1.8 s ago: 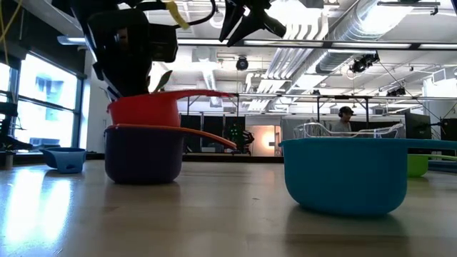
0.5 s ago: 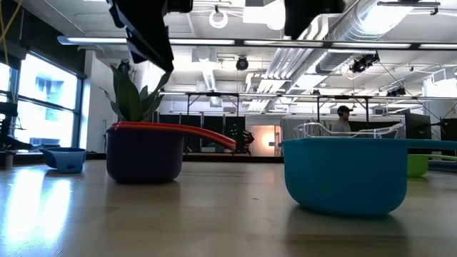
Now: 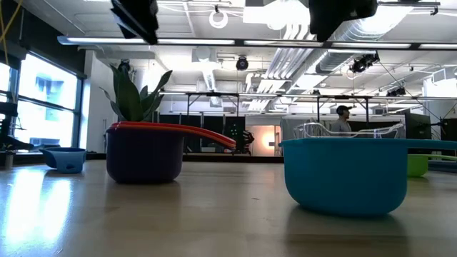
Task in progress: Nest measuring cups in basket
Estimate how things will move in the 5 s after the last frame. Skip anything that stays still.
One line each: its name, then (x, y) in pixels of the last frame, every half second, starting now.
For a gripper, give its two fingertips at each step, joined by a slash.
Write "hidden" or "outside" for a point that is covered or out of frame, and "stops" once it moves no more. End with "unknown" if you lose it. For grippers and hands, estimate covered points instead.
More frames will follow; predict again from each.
teal measuring cup: (355, 172) (355, 172) (355, 172) (355, 172) (329, 140) (287, 86) (222, 58) (182, 43) (162, 45) (159, 75) (159, 87)
robot's left gripper: (153, 43)/(151, 34) (128, 30)/(124, 19) (129, 28)/(125, 17) (130, 28)/(127, 17) (131, 28)/(128, 17) (125, 29)/(125, 17) (64, 21)/(64, 11) (25, 11)/(24, 2) (36, 19)/(36, 12) (36, 19)/(36, 13) (40, 19)/(40, 13)
robot's right gripper: (316, 37)/(322, 43) (335, 39)/(342, 52) (342, 100)/(354, 113) (352, 157)/(364, 165) (355, 165)/(356, 166) (278, 101)/(278, 101) (225, 69)/(225, 69) (175, 42)/(175, 42) (171, 63)/(171, 63) (168, 93)/(168, 93) (170, 98)/(171, 99)

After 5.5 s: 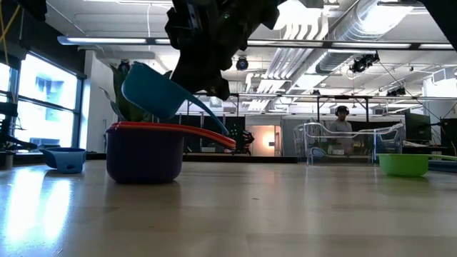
purple measuring cup: (145, 155) (145, 155) (145, 155) (145, 155) (145, 155) (145, 155) (145, 155) (162, 156) (210, 156) stops
orange measuring cup: (154, 146) (154, 146) (154, 146) (154, 146) (154, 146) (154, 146) (154, 146) (171, 147) (220, 148) stops
red measuring cup: (154, 141) (154, 141) (154, 141) (154, 141) (154, 141) (154, 141) (154, 141) (171, 141) (220, 142) stops
teal measuring cup: (160, 93) (160, 94) (155, 136) (155, 136) (155, 136) (155, 136) (155, 136) (172, 136) (221, 137) stops
robot's left gripper: (40, 19)/(40, 13) (40, 19)/(40, 13) (40, 19)/(40, 13) (61, 20)/(61, 13) (79, 59)/(81, 55) (99, 101)/(102, 100) (95, 137)/(99, 138) (114, 147)/(119, 147) (152, 164)/(158, 162) (160, 125)/(164, 121) (175, 55)/(179, 48)
robot's right gripper: (168, 99)/(169, 100) (168, 99)/(169, 100) (165, 95)/(169, 102) (198, 104)/(203, 112) (242, 88)/(248, 93) (274, 59)/(279, 63) (284, 40)/(288, 44) (288, 41)/(292, 45) (292, 42)/(295, 45) (328, 51)/(330, 53) (370, 86)/(373, 88)

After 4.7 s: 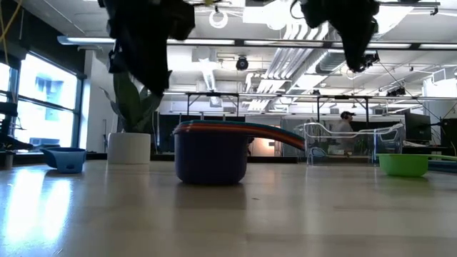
green measuring cup: (408, 163) (408, 163) (408, 163) (408, 163) (406, 160) (360, 107) (290, 60) (245, 65) (232, 95) (228, 122) (226, 131)
robot's left gripper: (162, 96)/(167, 91) (179, 43)/(182, 36) (182, 47)/(186, 41) (184, 50)/(188, 44) (184, 50)/(188, 44) (165, 47)/(169, 40) (146, 24)/(149, 16) (125, 30)/(128, 23) stops
robot's right gripper: (350, 68)/(352, 69) (380, 100)/(384, 101) (399, 140)/(402, 141) (403, 160)/(404, 160) (404, 163)/(404, 163) (347, 102)/(347, 103) (280, 45)/(280, 45) (228, 48)/(228, 48) (222, 87)/(222, 87) (223, 101)/(223, 102) (222, 94)/(223, 98)

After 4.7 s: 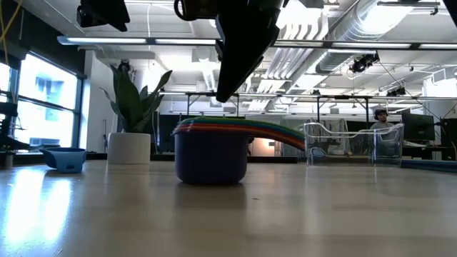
robot's left gripper: (126, 30)/(128, 23) (122, 32)/(124, 25) (100, 63)/(104, 59) (98, 65)/(102, 60) (98, 65)/(102, 60) (100, 66)/(104, 61) (79, 75)/(86, 74) (65, 89)/(73, 90) (50, 122)/(58, 124) (40, 143)/(49, 145) (43, 151)/(53, 152)
robot's right gripper: (223, 100)/(222, 103) (225, 77)/(227, 82) (253, 48)/(254, 52) (273, 112)/(275, 115) (278, 136)/(280, 140) (273, 128)/(276, 132) (271, 70)/(273, 75) (286, 65)/(288, 69) (291, 68)/(292, 71) stops

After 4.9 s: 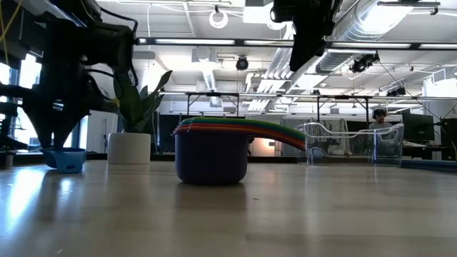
orange measuring cup: (221, 148) (221, 148) (221, 148) (221, 148) (221, 148) (221, 148) (221, 148) (221, 148) (218, 148) (208, 148) (210, 148)
red measuring cup: (221, 142) (221, 142) (221, 142) (221, 142) (221, 142) (221, 142) (221, 142) (221, 142) (218, 142) (207, 142) (209, 142)
teal measuring cup: (222, 137) (222, 137) (222, 137) (222, 137) (222, 137) (222, 137) (222, 137) (222, 137) (218, 137) (206, 137) (208, 137)
green measuring cup: (226, 131) (226, 131) (226, 131) (226, 131) (226, 131) (226, 131) (226, 131) (225, 131) (220, 130) (204, 129) (206, 129)
small blue measuring cup: (65, 159) (91, 151) (118, 142) (159, 71) (177, 24) (164, 8) (146, 18) (139, 24) (135, 25) stops
robot's left gripper: (47, 147)/(56, 149) (60, 156)/(61, 157) (102, 146)/(102, 146) (150, 87)/(150, 87) (172, 43)/(173, 43) (164, 31)/(164, 30) (152, 39)/(152, 39) (146, 42)/(146, 42) (143, 44)/(143, 43) stops
robot's right gripper: (292, 68)/(292, 71) (292, 68)/(292, 71) (292, 68)/(292, 71) (295, 62)/(296, 67) (301, 72)/(304, 77) (294, 107)/(299, 111) (287, 147)/(293, 149) (280, 146)/(288, 150) (264, 136)/(274, 142) (233, 144)/(244, 153) (238, 102)/(249, 110)

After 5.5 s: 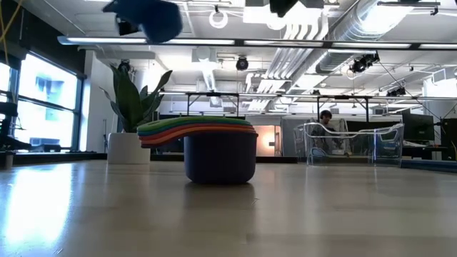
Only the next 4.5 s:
small blue measuring cup: (152, 17) (180, 41) (208, 65) (207, 93) (208, 100) (207, 110) (206, 123) stops
robot's left gripper: (161, 38)/(161, 38) (200, 65)/(200, 65) (220, 82)/(220, 82) (217, 110)/(217, 109) (219, 114)/(219, 113) (218, 114)/(219, 112) (208, 88)/(208, 84) (193, 14)/(193, 8) outside (193, 2)/outside
robot's right gripper: (275, 17)/(281, 21) outside outside outside outside outside outside outside (386, 35)/(382, 41) outside

